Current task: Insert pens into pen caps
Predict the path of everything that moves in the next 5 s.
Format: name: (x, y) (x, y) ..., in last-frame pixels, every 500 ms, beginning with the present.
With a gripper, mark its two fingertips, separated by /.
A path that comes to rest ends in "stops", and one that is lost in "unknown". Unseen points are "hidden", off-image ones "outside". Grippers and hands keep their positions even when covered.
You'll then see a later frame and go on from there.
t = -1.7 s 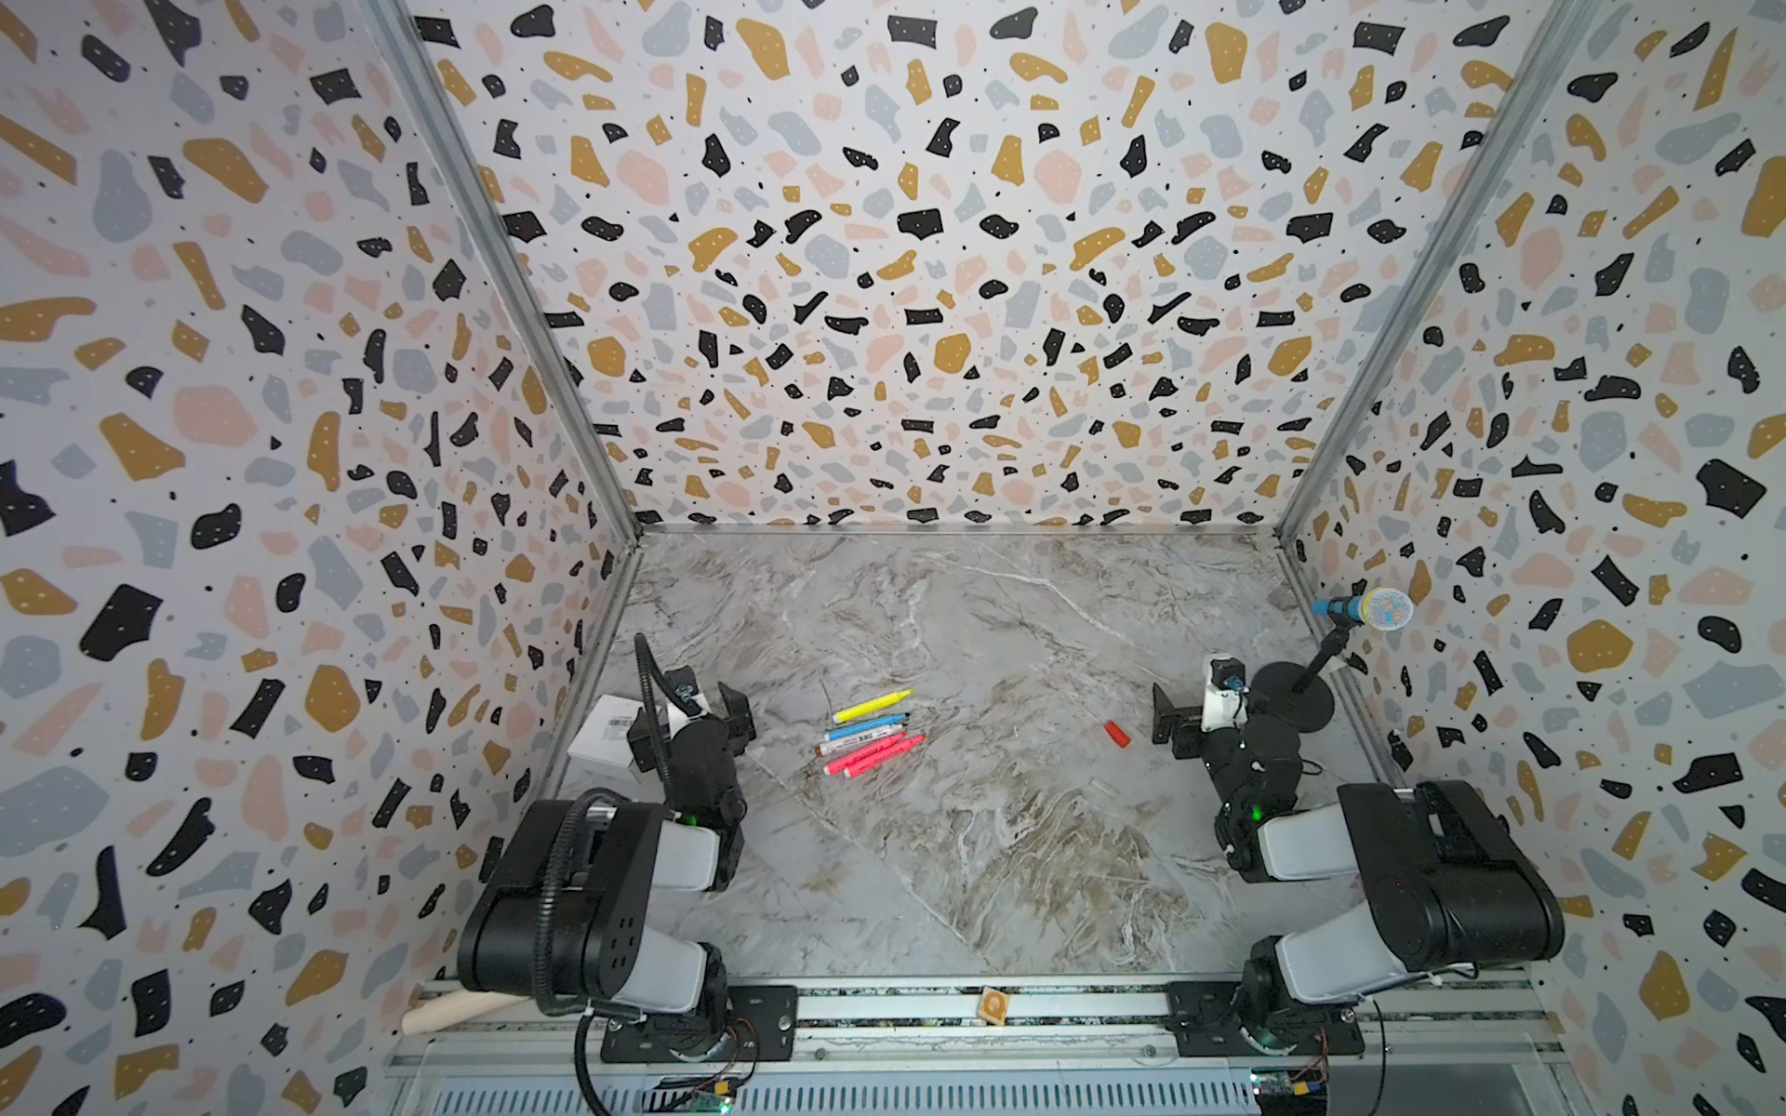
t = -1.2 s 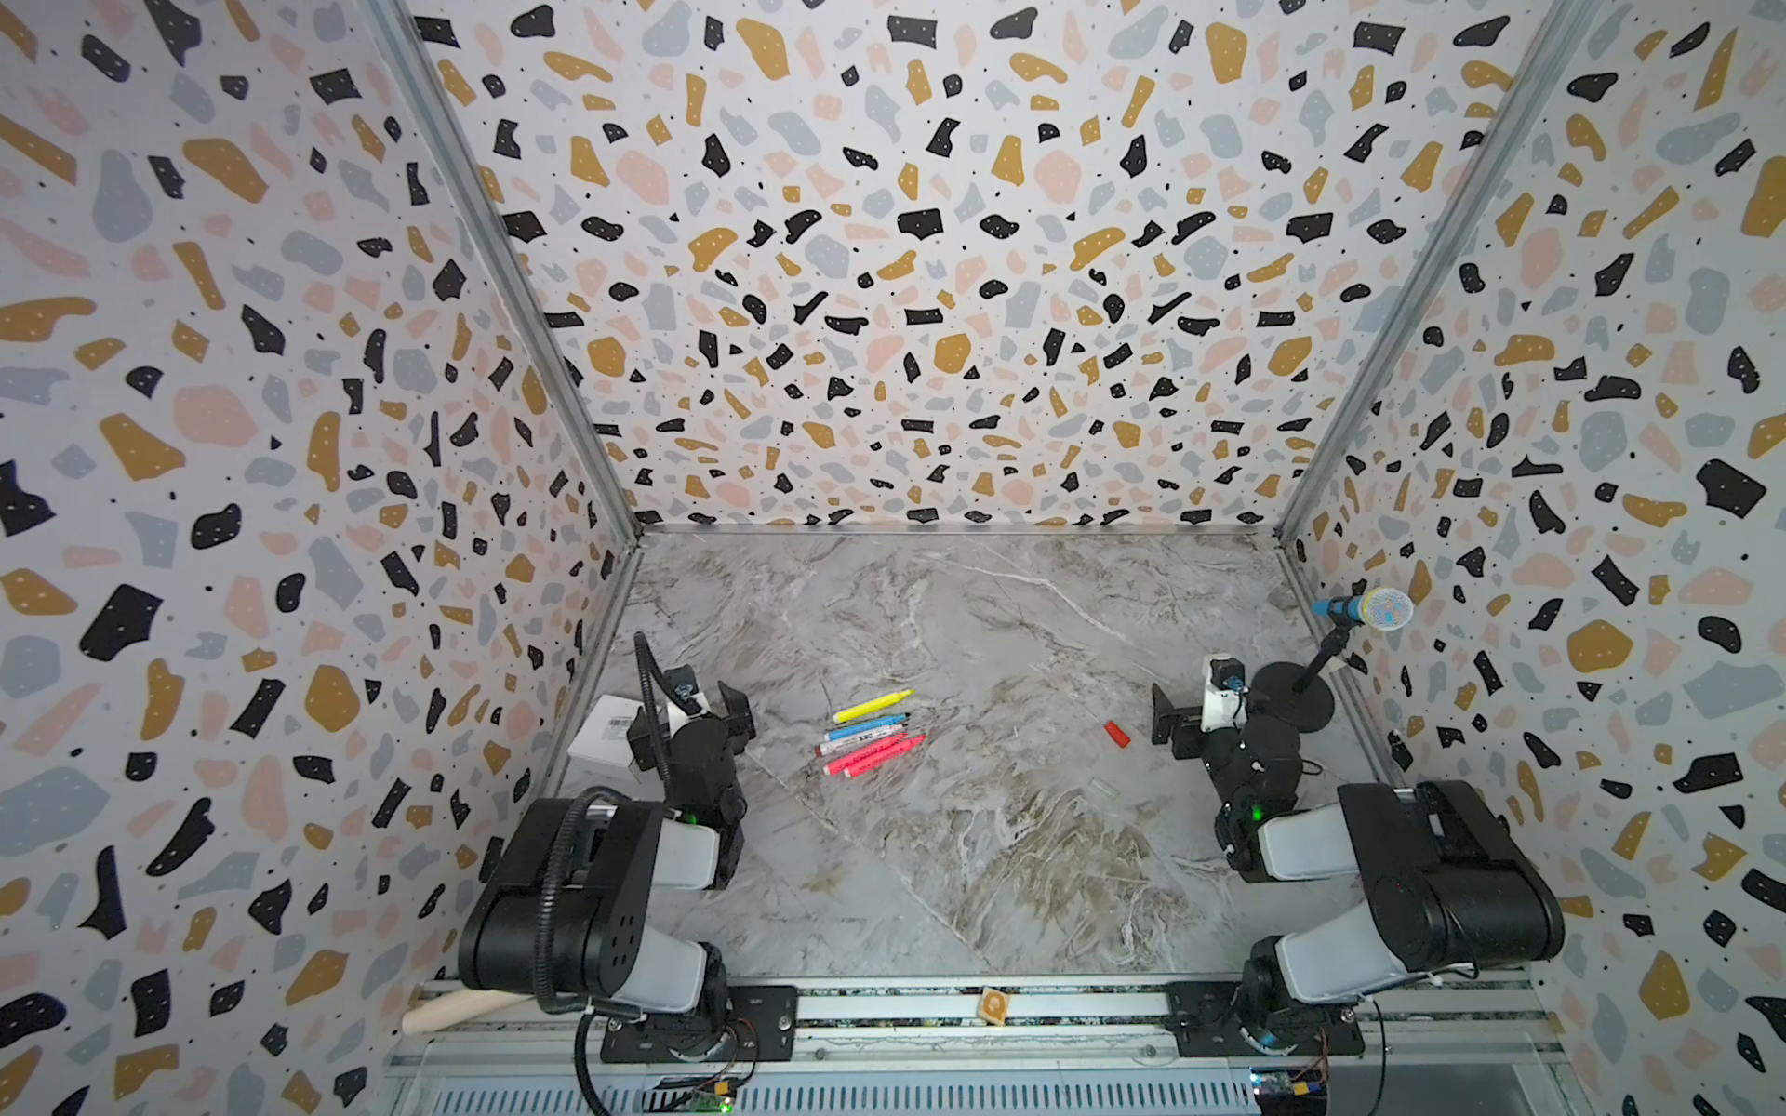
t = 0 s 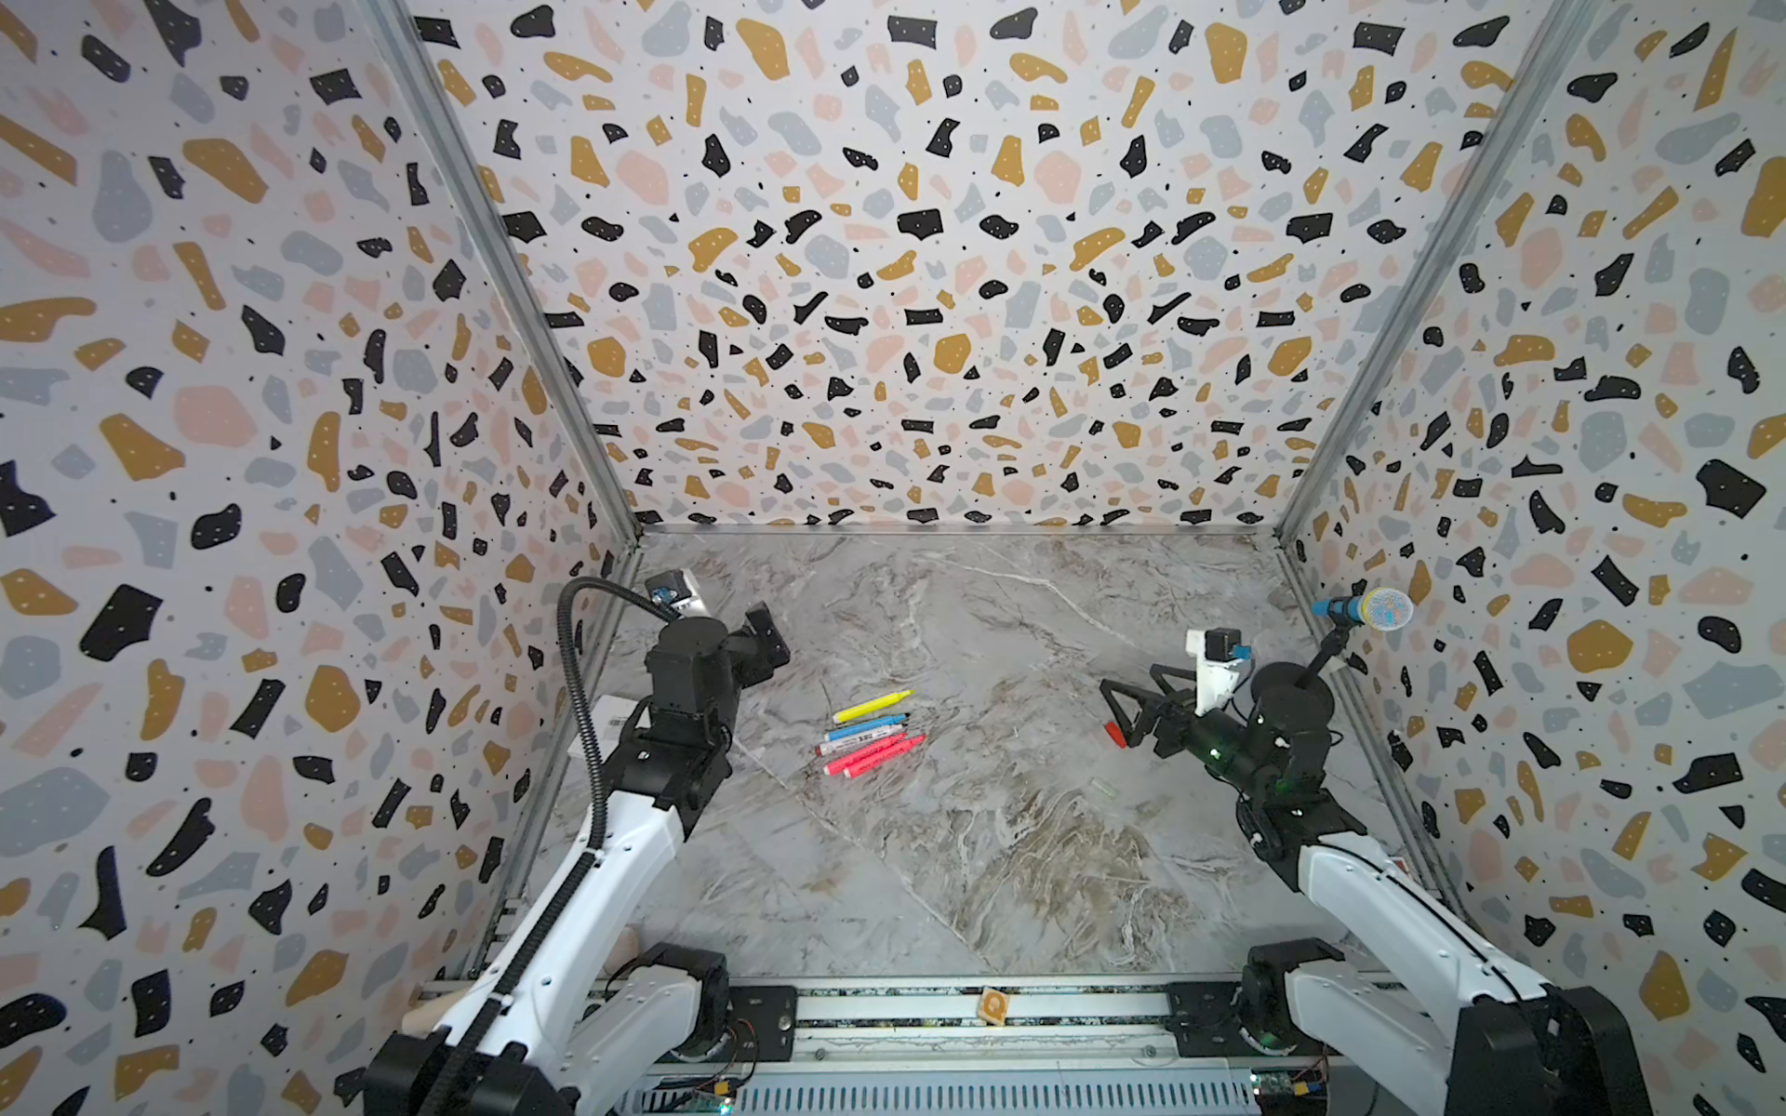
left gripper: (720, 611)/(765, 605) (784, 661)/(818, 669) (849, 712)/(872, 732) (888, 742)/(905, 770) stops
right gripper: (1125, 742)/(1102, 684) (1120, 751)/(1090, 694) (1116, 759)/(1079, 705) (1113, 766)/(1071, 713) (1113, 771)/(1069, 718) (1113, 774)/(1069, 721) (1114, 775)/(1069, 722) (1115, 774)/(1071, 721) (1117, 772)/(1076, 719) stops

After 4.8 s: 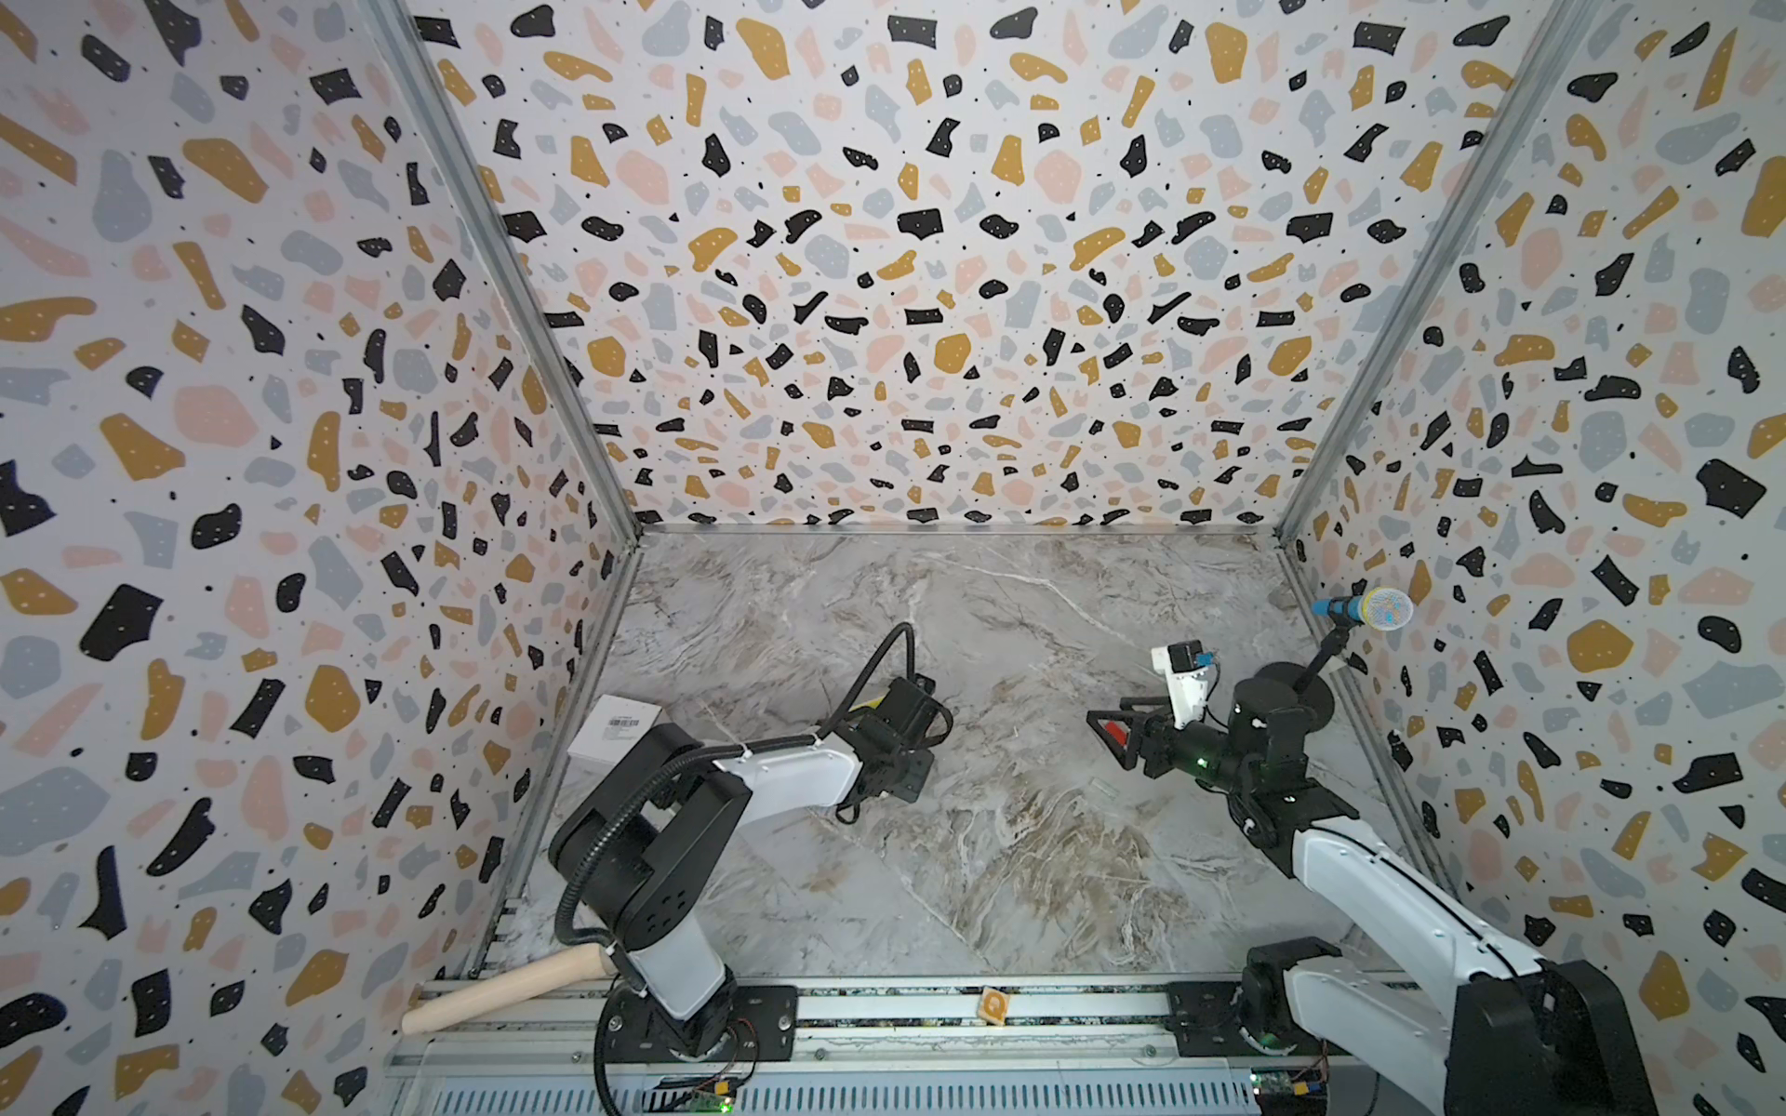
pink highlighter pen: hidden hidden (910, 751) (923, 739) (935, 734) (944, 736) stops
left gripper: (887, 745)/(899, 762) (887, 747)/(896, 762) (903, 745)/(916, 757) (916, 740)/(932, 747) (925, 739)/(944, 743) (933, 740)/(952, 743) (940, 742)/(960, 744) stops
right gripper: (1125, 767)/(1086, 714) (1130, 769)/(1088, 716) (1126, 781)/(1082, 730) (1102, 791)/(1058, 745) (1034, 768)/(1023, 741) (997, 751)/(993, 732) (971, 737)/(966, 723) (959, 731)/(954, 720) (957, 731)/(953, 720) (955, 731)/(952, 720) (1028, 733)/(1009, 702)

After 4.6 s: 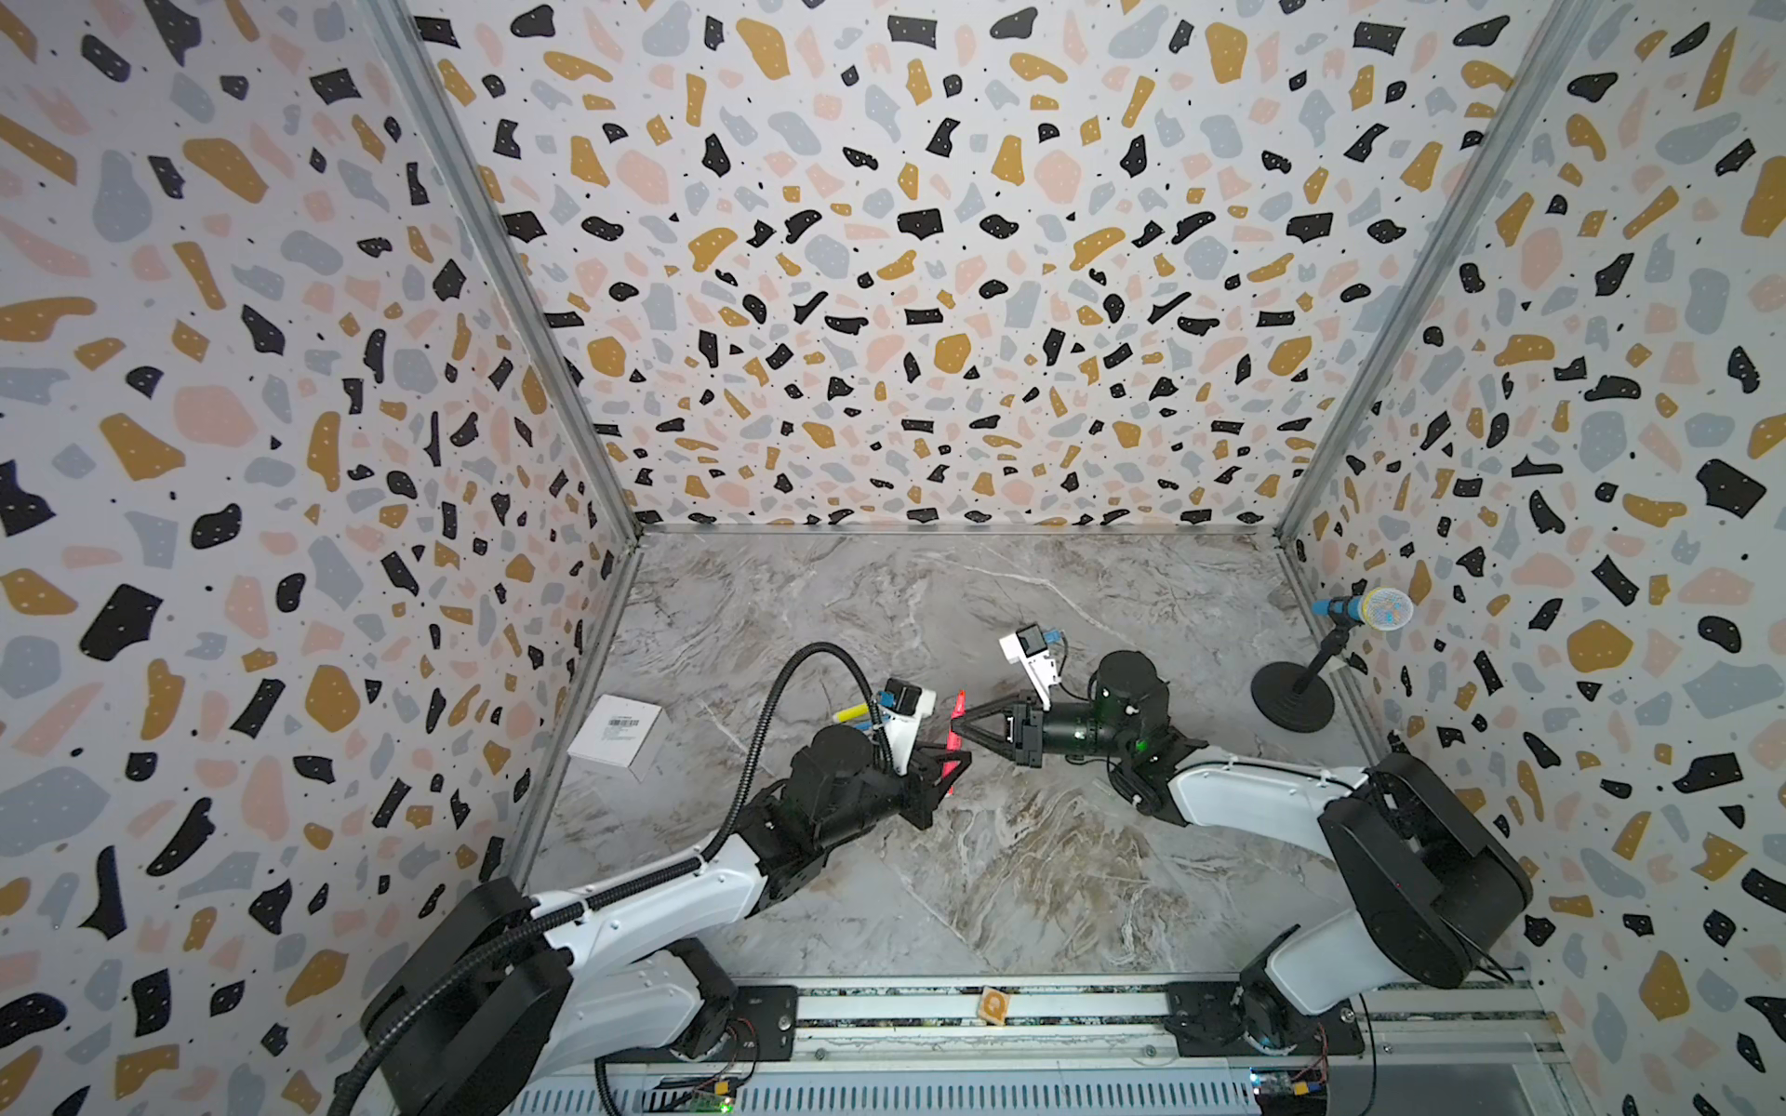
right gripper: (954, 731)/(952, 720) (1046, 733)/(1023, 698) (1099, 757)/(1075, 723) (1112, 773)/(1093, 745) (1115, 783)/(1094, 755) (1113, 791)/(1092, 763) (1097, 771)/(1079, 745) (1087, 765)/(1073, 742) (1080, 772)/(1063, 748) (1070, 767)/(1051, 742) (1068, 755)/(1051, 732)

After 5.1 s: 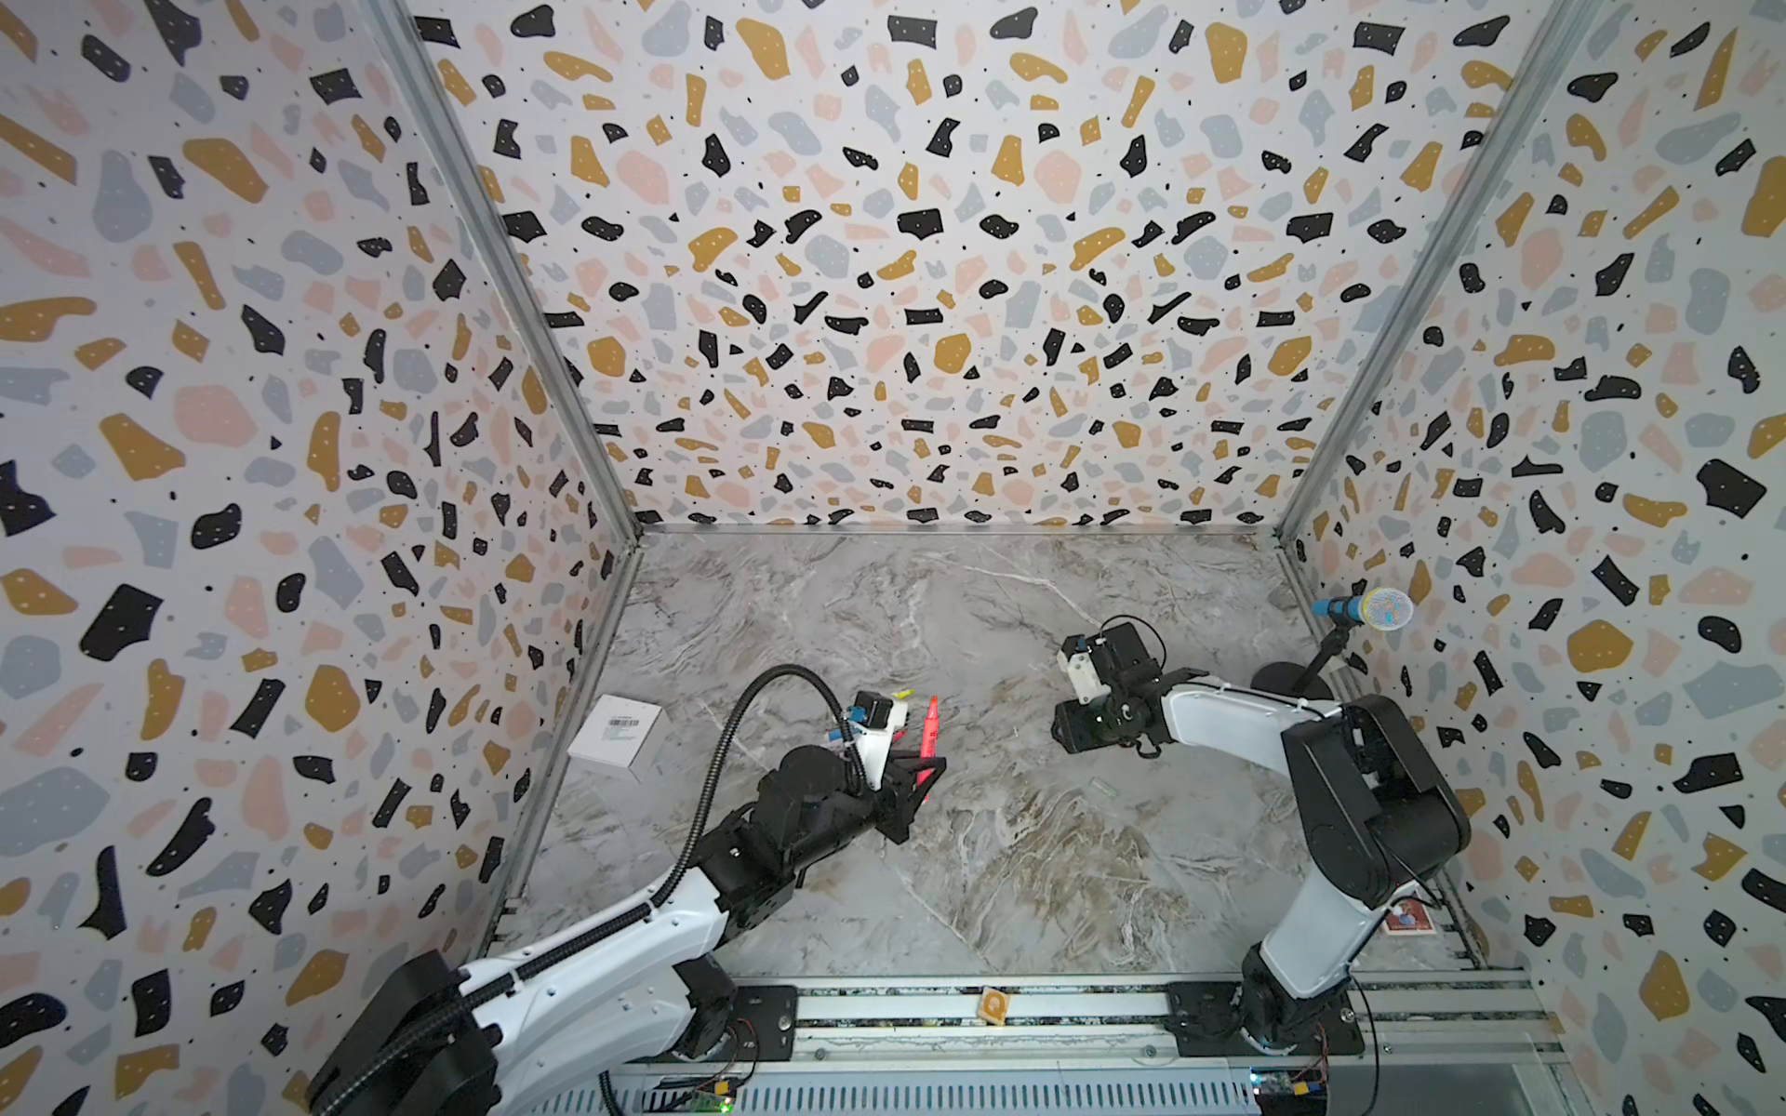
pink highlighter pen: (927, 748) (927, 745) (927, 746) (927, 747) (925, 748) (924, 748) (924, 748) (927, 759) (944, 765) (959, 770) (966, 770)
clear pen cap: (1063, 759) (1063, 759) (1063, 759) (1063, 759) (1063, 759) (1063, 759) (1044, 720) (1024, 692) (1007, 687) (991, 685) (977, 692)
left gripper: (924, 756)/(946, 764) (924, 753)/(946, 762) (922, 755)/(945, 763) (921, 756)/(943, 764) (921, 758)/(943, 764) (921, 759)/(943, 764) (921, 759)/(943, 764) (927, 767)/(949, 773) (944, 775)/(966, 782) (959, 782)/(981, 790) (966, 784)/(988, 792)
right gripper: (1069, 753)/(1052, 731) (1074, 764)/(1058, 739) (1074, 762)/(1059, 739) (1074, 759)/(1060, 739) (1073, 762)/(1061, 746) (1072, 764)/(1063, 753) (1046, 725)/(1041, 714) (1024, 700)/(1021, 692) (1006, 697)/(1004, 687) (988, 696)/(988, 685) (975, 703)/(975, 692)

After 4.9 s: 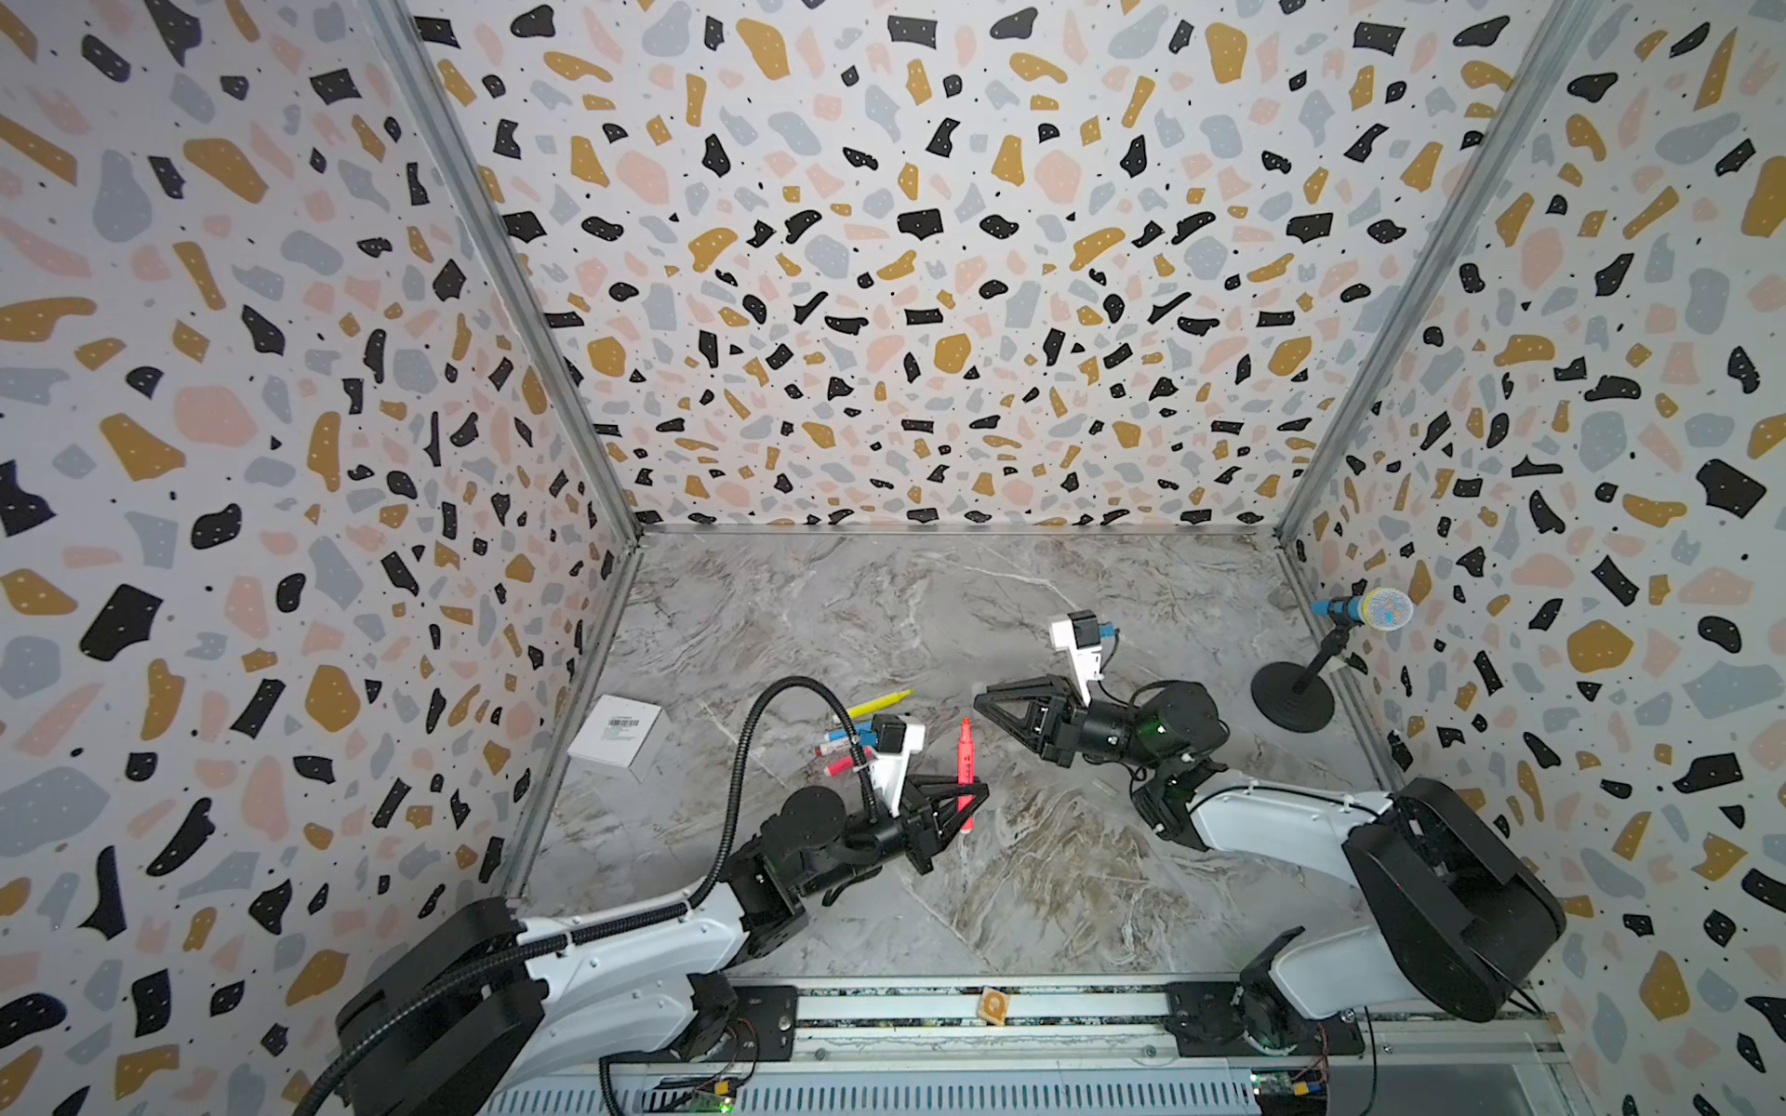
pink highlighter pen: (966, 770) (966, 770) (963, 770) (964, 771) (964, 771) (958, 771) (959, 776) (961, 778) (964, 788) (967, 805) (968, 813)
clear pen cap: (979, 692) (968, 692) (964, 699) (964, 709) (963, 715) (957, 715) (959, 720) (961, 724) (966, 735) (970, 752) (972, 759)
right gripper: (977, 703)/(977, 692) (966, 703)/(966, 692) (959, 708)/(961, 697) (959, 718)/(963, 707) (965, 738)/(968, 720) (967, 719)/(969, 684) (954, 705)/(957, 681) (947, 718)/(950, 704) (949, 732)/(952, 721) (954, 748)/(957, 735) (958, 754)/(961, 739)

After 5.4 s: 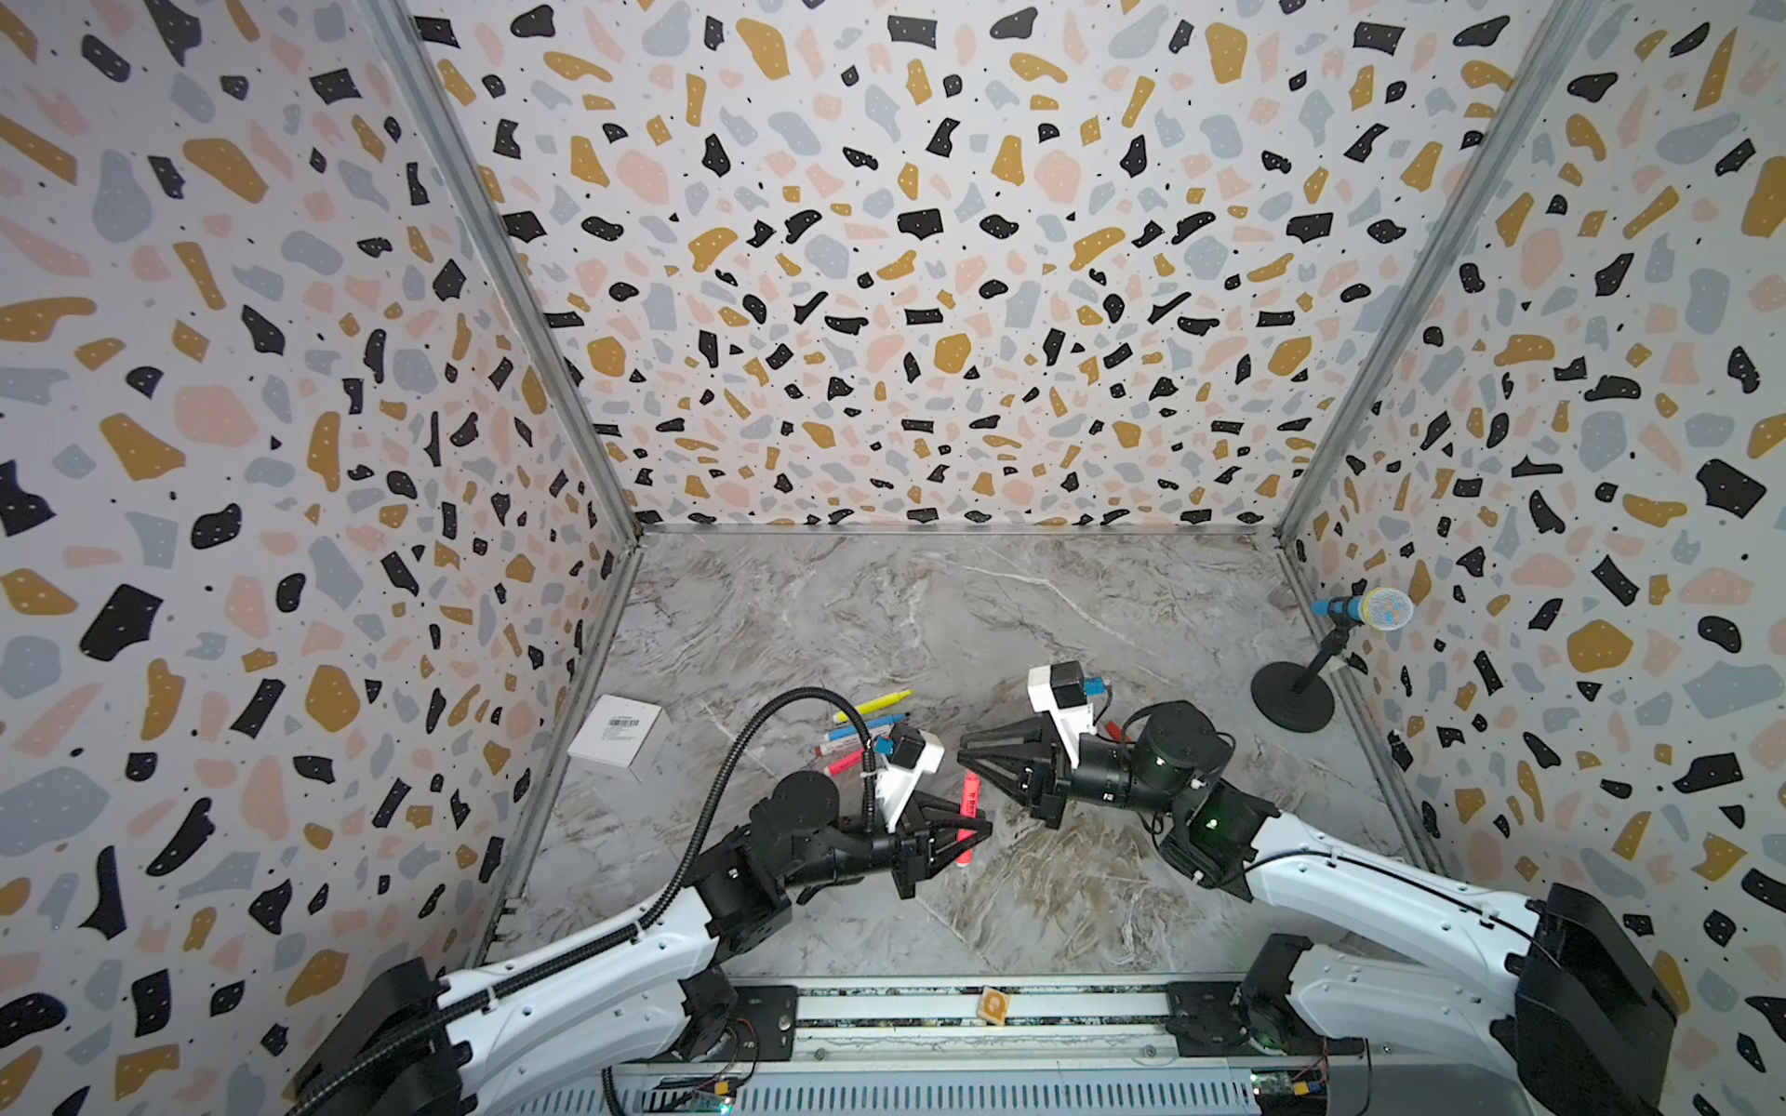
pink highlighter pen: (968, 815) (966, 812) (964, 813) (962, 812) (958, 809) (959, 809) (960, 809) (960, 806) (960, 803) (954, 781) (948, 758)
clear pen cap: (974, 759) (974, 759) (975, 760) (972, 759) (966, 756) (967, 756) (969, 756) (973, 756) (977, 756) (967, 731) (957, 706)
left gripper: (971, 817)/(994, 829) (966, 815)/(985, 829) (964, 816)/(985, 827) (963, 815)/(984, 828) (961, 811)/(980, 825) (962, 808)/(981, 822) (963, 806)/(982, 820) (961, 805)/(981, 819) (960, 803)/(979, 817) (954, 780)/(973, 792) (948, 756)/(968, 766)

